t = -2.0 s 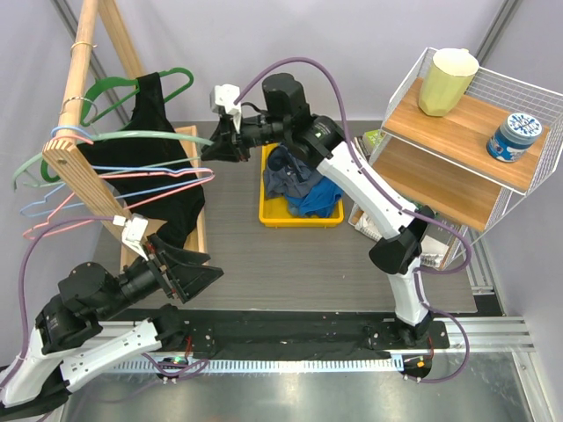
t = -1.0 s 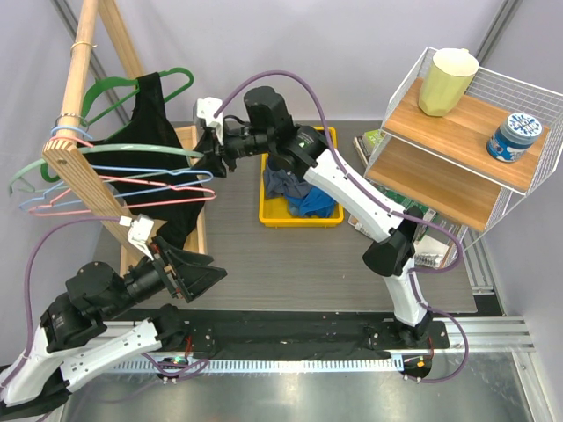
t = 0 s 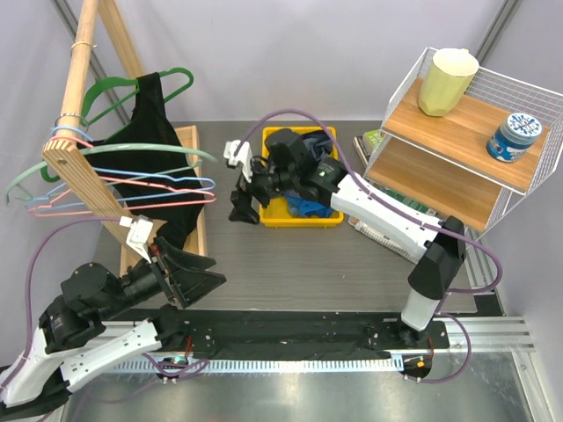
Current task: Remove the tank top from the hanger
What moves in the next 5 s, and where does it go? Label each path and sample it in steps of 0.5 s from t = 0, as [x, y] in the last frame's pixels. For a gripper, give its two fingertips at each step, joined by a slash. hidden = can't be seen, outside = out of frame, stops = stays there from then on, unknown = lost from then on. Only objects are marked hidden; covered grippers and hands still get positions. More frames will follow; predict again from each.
pale mint hanger: [109, 164] [111, 166] [112, 167] [111, 168] [110, 168] [106, 169] [101, 169] [94, 169] [87, 169] [82, 169] [77, 168]
thin blue hanger: [118, 188] [114, 186] [113, 186] [114, 188] [114, 190] [113, 189] [113, 188] [111, 187] [106, 187] [100, 189] [94, 191]
thin pink hanger: [119, 196] [117, 194] [117, 195] [118, 198] [117, 200] [112, 200] [112, 198] [115, 195] [108, 197] [102, 199] [96, 201]
robot's left gripper: [217, 261]/[227, 275] [245, 257]/[246, 284] [287, 159]/[308, 184] [267, 89]/[312, 85] [213, 63]/[252, 46] [163, 72]/[195, 51] [124, 80]/[149, 51] [125, 89]/[146, 59] [120, 87]/[140, 58] [117, 89]/[135, 61] [116, 85]/[129, 64]
robot's right gripper: [230, 219]/[237, 188] [264, 253]/[280, 230] [291, 269]/[308, 247] [311, 273]/[330, 252] [318, 276]/[337, 256] [312, 279]/[332, 261] [310, 281]/[329, 262] [309, 283]/[327, 264] stops

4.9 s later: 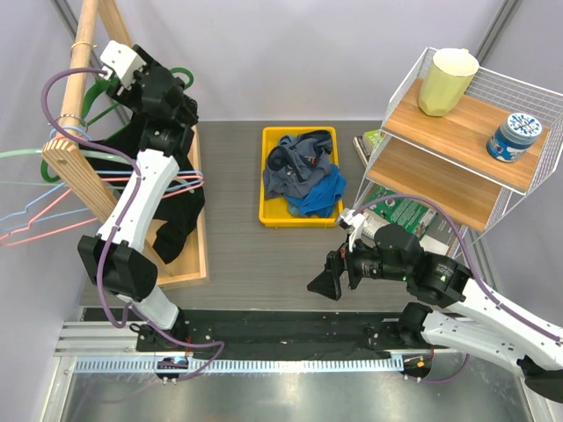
dark green hanger: [119, 116] [108, 111] [98, 105] [87, 102] [77, 101] [98, 110] [134, 116] [205, 160] [242, 188] [239, 192] [239, 192]
black tank top: [154, 171] [147, 169] [140, 167] [134, 165] [130, 165] [137, 172] [154, 178] [184, 191] [200, 201] stops
pale mint hanger: [78, 169] [72, 167] [66, 166] [62, 168] [60, 172] [67, 178] [74, 178] [97, 178] [106, 182] [100, 185] [101, 179]
thin blue hanger: [95, 191] [91, 192] [88, 193] [88, 194] [86, 197] [84, 200] [84, 200] [106, 195] [115, 193] [109, 195] [107, 193]
thin pink hanger: [97, 200] [93, 201] [89, 201] [94, 200] [94, 201] [91, 204] [91, 206] [106, 201] stops
robot's left gripper: [116, 86]/[130, 63] [117, 83]/[126, 68] [117, 80]/[120, 75] [106, 75]/[109, 70] [90, 74]/[92, 69] [106, 86]/[108, 81] [151, 94]/[154, 90] [199, 94]/[202, 92] [228, 99]/[228, 99] [269, 127]/[278, 126] [278, 162]/[299, 167]

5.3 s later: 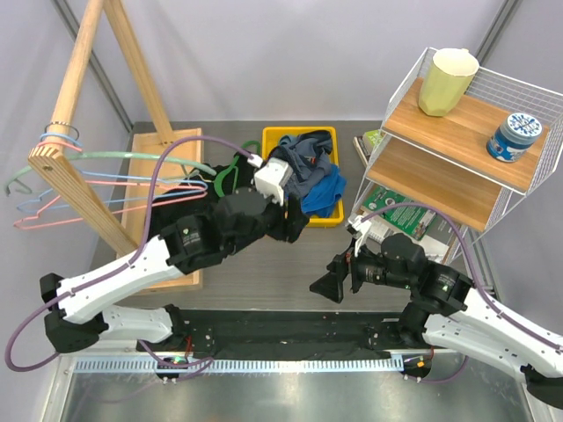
dark green hanger: [239, 192] [239, 192] [239, 192] [239, 192] [239, 192] [239, 192] [239, 192] [239, 191] [239, 189] [239, 187] [243, 179]
pale mint hanger: [107, 172] [98, 172] [92, 172] stops
thin blue hanger: [109, 190] [104, 191] stops
robot's left gripper: [288, 207]/[307, 216] [278, 251]/[290, 255] [292, 226]/[301, 227] [273, 186]/[275, 186] [233, 178]/[241, 178] [221, 185]/[226, 184] [212, 189]/[223, 187] [213, 189]/[223, 186] [214, 190]/[222, 188] [213, 186]/[219, 185] [218, 175]/[223, 174]
robot's right gripper: [311, 287]/[327, 267] [323, 277]/[342, 260] [326, 276]/[345, 260] stops

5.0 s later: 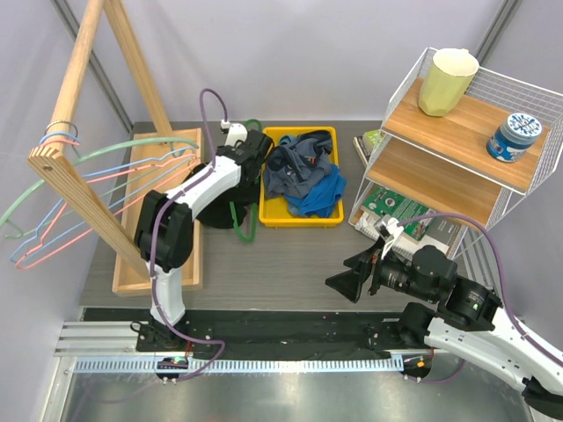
dark green hanger: [243, 179] [251, 175] [262, 163] [241, 186] [236, 204] [240, 212] [239, 215] [243, 216] [236, 223] [236, 227] [239, 229]
black tank top: [206, 198] [214, 192] [225, 180] [224, 198] [231, 213] [240, 219] [244, 219] [251, 216] [255, 210] [257, 216] [260, 219]
thin pink hanger: [104, 199] [104, 199] [104, 199] [105, 198] [98, 203] [91, 207] [92, 206] [100, 201] [107, 200] stops
robot's left gripper: [217, 175]/[223, 174] [224, 169]/[230, 169] [230, 153]/[238, 153] [198, 182]/[207, 183] [204, 193]/[213, 195] [211, 199]/[219, 202] [211, 203]/[219, 206] [213, 204]/[221, 208] [200, 205]/[208, 208] [211, 205]/[218, 209] [215, 204]/[222, 209]
robot's right gripper: [326, 280]/[343, 262] [326, 280]/[343, 262] [320, 277]/[339, 260] [300, 242]/[320, 219] [276, 182]/[302, 160] [274, 177]/[299, 160] [288, 171]/[288, 171] [311, 157]/[311, 156] [330, 155]/[330, 155] [329, 187]/[330, 187] [347, 162]/[347, 162]

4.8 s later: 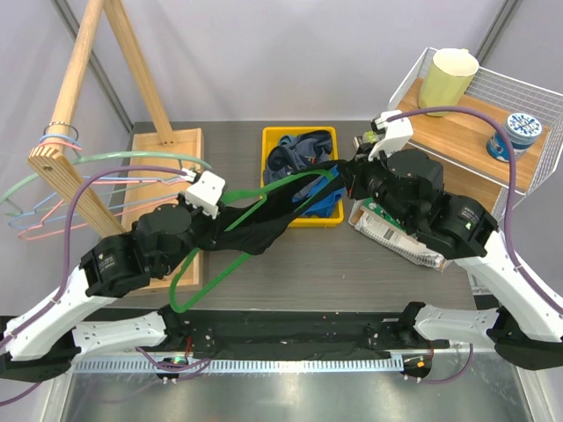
dark green hanger: [241, 228] [238, 231] [245, 230] [243, 236] [244, 234] [255, 216] [261, 242] [269, 260] [285, 253] [315, 229] [336, 224]
black tank top: [260, 218] [260, 221] [265, 228] [264, 235] [263, 239] [265, 224] [273, 254] [282, 280] [287, 286] [292, 270] [298, 266]
robot's left gripper: [216, 205]/[223, 209] [213, 206]/[220, 211] [219, 209]/[226, 214] [223, 207]/[230, 213] [228, 203]/[235, 208] [232, 184]/[240, 189] [244, 206]/[250, 213] [261, 229]/[264, 237] [271, 209]/[279, 223] [218, 168]/[240, 191] [293, 184]/[312, 195]
robot's right gripper: [343, 166]/[344, 166] [346, 171]/[346, 171] [332, 185]/[333, 185] [335, 193]/[337, 193] [343, 212]/[348, 210] [350, 227]/[361, 224] [320, 203]/[345, 180] [281, 253]/[288, 236] [288, 239]/[289, 238] [325, 217]/[326, 216] [340, 213]/[341, 212]

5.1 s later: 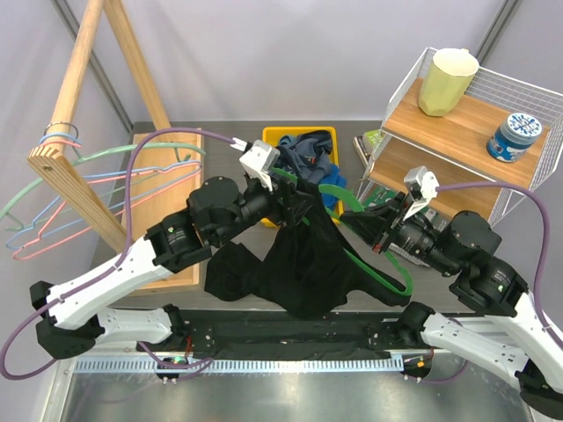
dark green hanger: [338, 224] [339, 226] [341, 228] [344, 229] [355, 238] [356, 242] [331, 207] [314, 174] [325, 151] [329, 144] [333, 141]
black tank top: [299, 266] [299, 266] [301, 266] [301, 262] [304, 262] [304, 262] [296, 248] [294, 230] [308, 202] [312, 192] [315, 188]
robot's left gripper: [296, 186]/[315, 197] [299, 187]/[317, 198] [310, 195]/[311, 195] [294, 180]/[294, 180] [283, 175]/[284, 175] [295, 180]/[295, 180] [321, 196]/[322, 197] [290, 203]/[303, 224] [314, 239]/[332, 254] [323, 232]/[340, 242] [322, 237]/[335, 245]
robot's right gripper: [341, 214]/[342, 213] [342, 216]/[343, 215] [347, 218]/[348, 217] [350, 228]/[350, 227] [368, 251]/[369, 249] [370, 252]/[371, 251] [316, 210]/[317, 208] [333, 178]/[334, 177] [340, 157]/[342, 156] [343, 154]/[344, 154] [345, 153]/[347, 152]

